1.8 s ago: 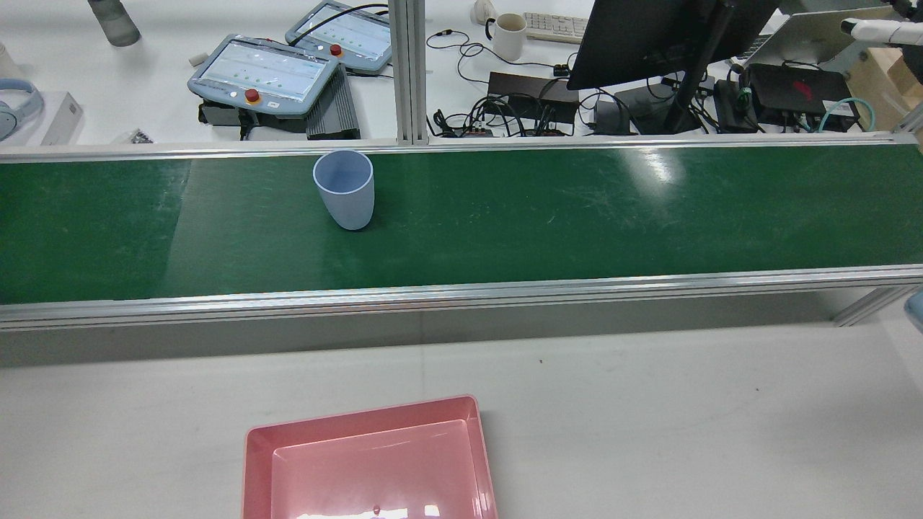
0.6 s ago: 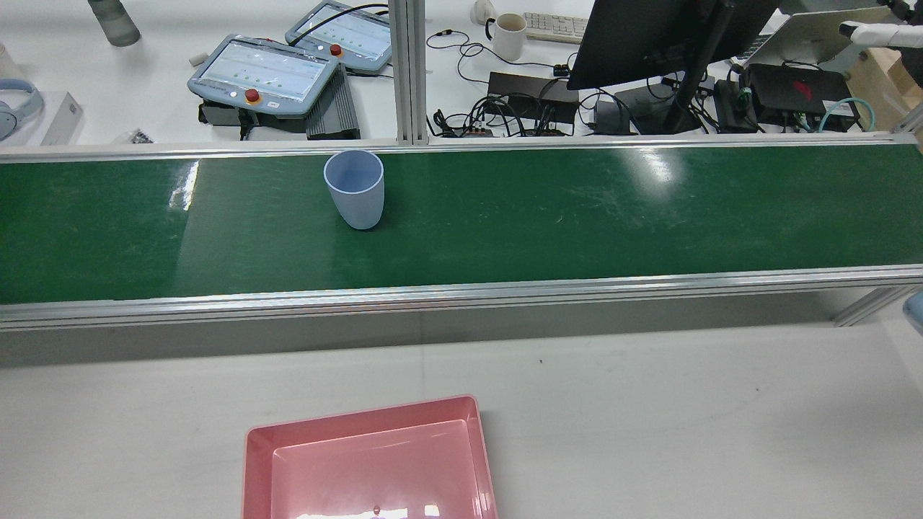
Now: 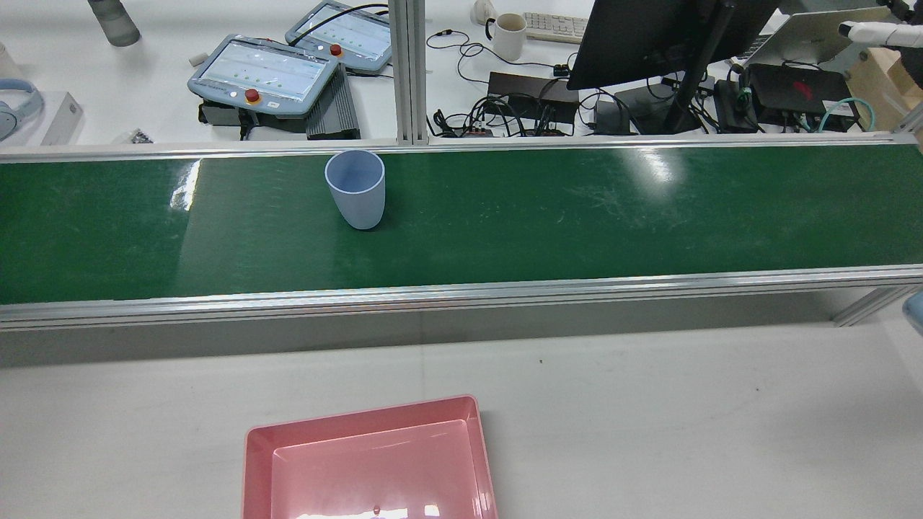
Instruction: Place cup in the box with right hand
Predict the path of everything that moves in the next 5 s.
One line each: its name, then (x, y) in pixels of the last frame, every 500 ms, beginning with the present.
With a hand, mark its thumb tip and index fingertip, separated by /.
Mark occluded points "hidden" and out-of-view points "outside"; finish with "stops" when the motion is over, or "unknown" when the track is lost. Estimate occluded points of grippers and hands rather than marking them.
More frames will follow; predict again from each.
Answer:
light blue plastic cup: (356, 189) (364, 187) (368, 187) (372, 187) (376, 187) (380, 187) (383, 187) (387, 187) (392, 187) (396, 187) (400, 187)
white and black robot hand: (851, 33)/(841, 26) (849, 42)/(836, 22) (856, 66)/(831, 8) (850, 80)/(819, 13) (837, 91)/(804, 28) (829, 99)/(795, 39) (822, 104)/(788, 43) (818, 107)/(783, 40) (813, 110)/(778, 44) stops

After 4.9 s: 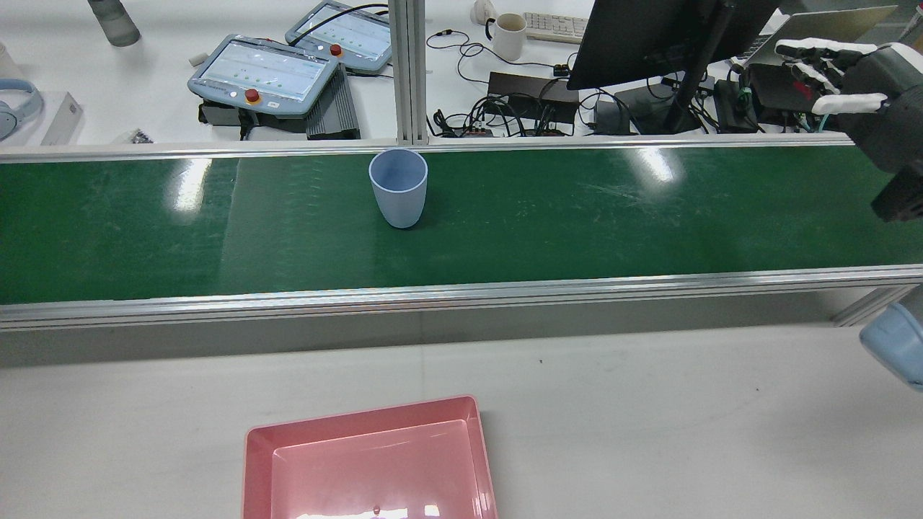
light blue plastic cup: (399, 187) (404, 186) (409, 186) (413, 186) (416, 186) (419, 186) (423, 186) (428, 186) (433, 186) (437, 186) (441, 186)

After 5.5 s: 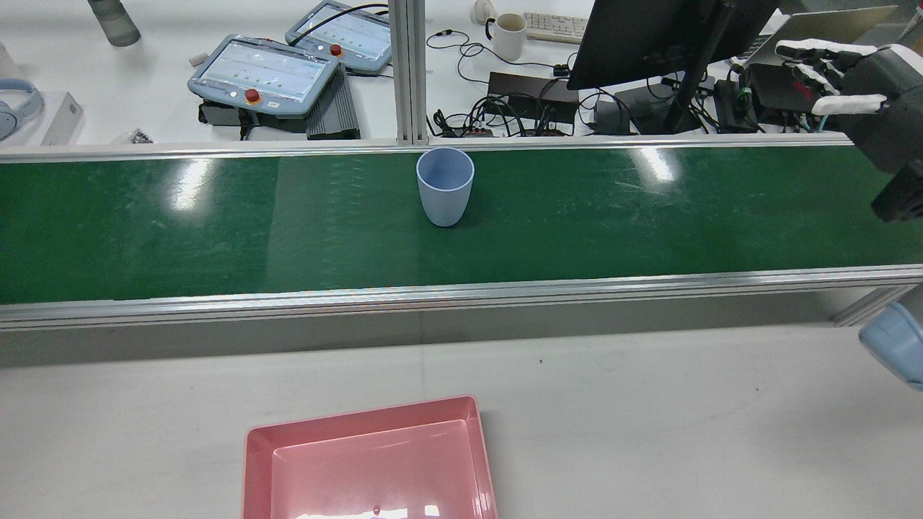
light blue plastic cup: (444, 185) (449, 185) (453, 185) (457, 185) (461, 185) (465, 185) (470, 185) (474, 185) (477, 185) stops

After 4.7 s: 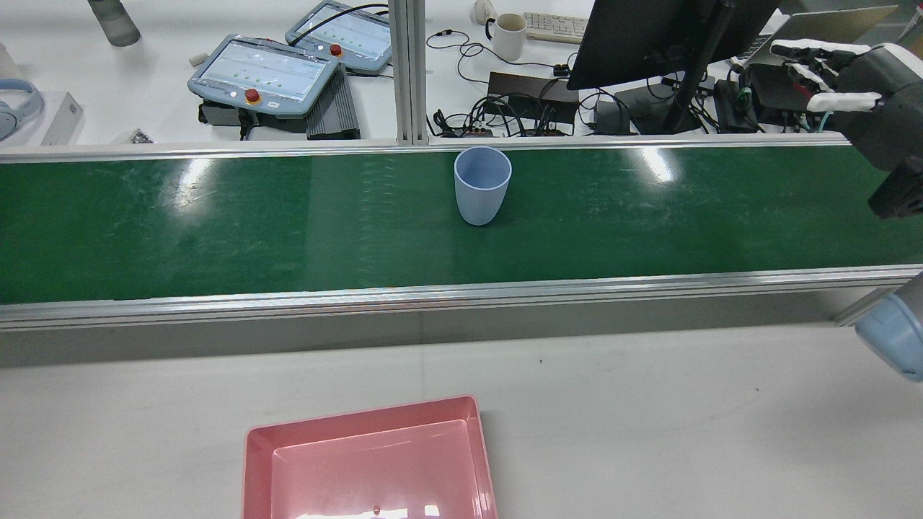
light blue plastic cup: (482, 185) (486, 184) (490, 183) (494, 183) (498, 183) (502, 183) (504, 183) (507, 183) (512, 183) (518, 183) (522, 183)
white and black robot hand: (808, 107)/(772, 45) (808, 107)/(772, 45) (808, 107)/(772, 45) (808, 107)/(772, 45) (808, 107)/(772, 45) (807, 107)/(771, 45) (805, 107)/(770, 46) (804, 108)/(769, 47) (805, 80)/(770, 31) (808, 49)/(772, 12) (834, 49)/(788, 12)

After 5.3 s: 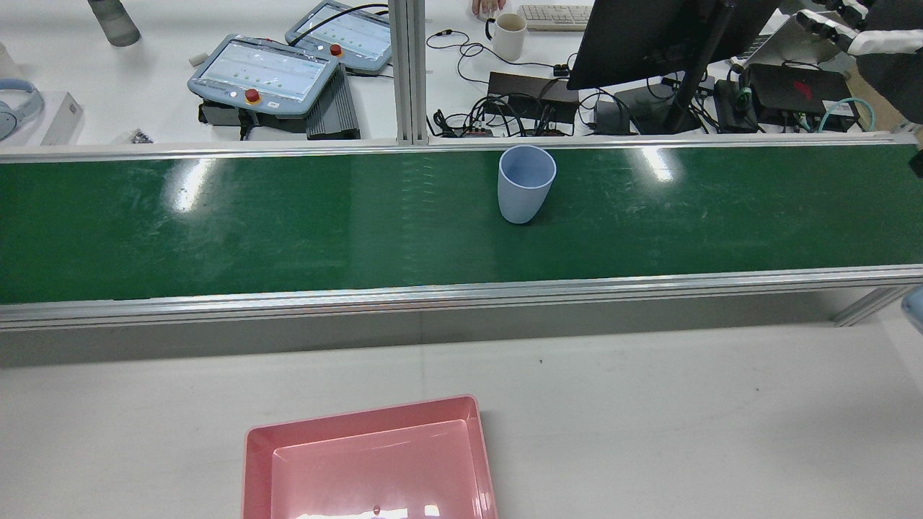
light blue plastic cup: (525, 183) (529, 183) (533, 183) (537, 183) (540, 182) (542, 182) (546, 182) (550, 182) (554, 182) stops
white and black robot hand: (849, 49)/(798, 13) (839, 79)/(795, 9) (821, 117)/(789, 46) (833, 126)/(803, 51) (774, 147)/(739, 76) (689, 179)/(659, 116) (646, 191)/(620, 127) (605, 201)/(585, 136) (583, 205)/(563, 139) (564, 208)/(543, 142) (559, 209)/(538, 144)

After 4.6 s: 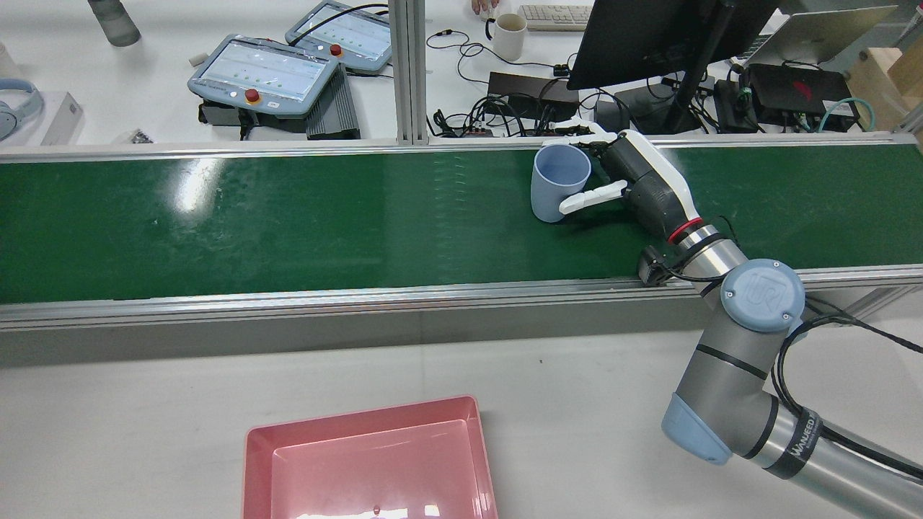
light blue plastic cup: (558, 182) (559, 182) (558, 182) (557, 182) (550, 173) (537, 179) (481, 268) (437, 364) (429, 413) (408, 462) (391, 502)
white and black robot hand: (560, 209)/(539, 143) (558, 209)/(538, 144) (551, 210)/(533, 145) (542, 210)/(526, 147) (530, 197)/(515, 139) (515, 204)/(498, 145) (462, 311)/(433, 237) (422, 423)/(385, 341) (430, 486)/(381, 393) (438, 492)/(379, 390) (443, 487)/(378, 381)
human hand: (498, 6)/(485, 14) (498, 6)/(485, 14) (498, 6)/(485, 14) (498, 6)/(485, 14) (498, 6)/(485, 14) (498, 6)/(485, 14) (498, 6)/(485, 14) (498, 6)/(485, 14) outside outside (583, 37)/(567, 48)

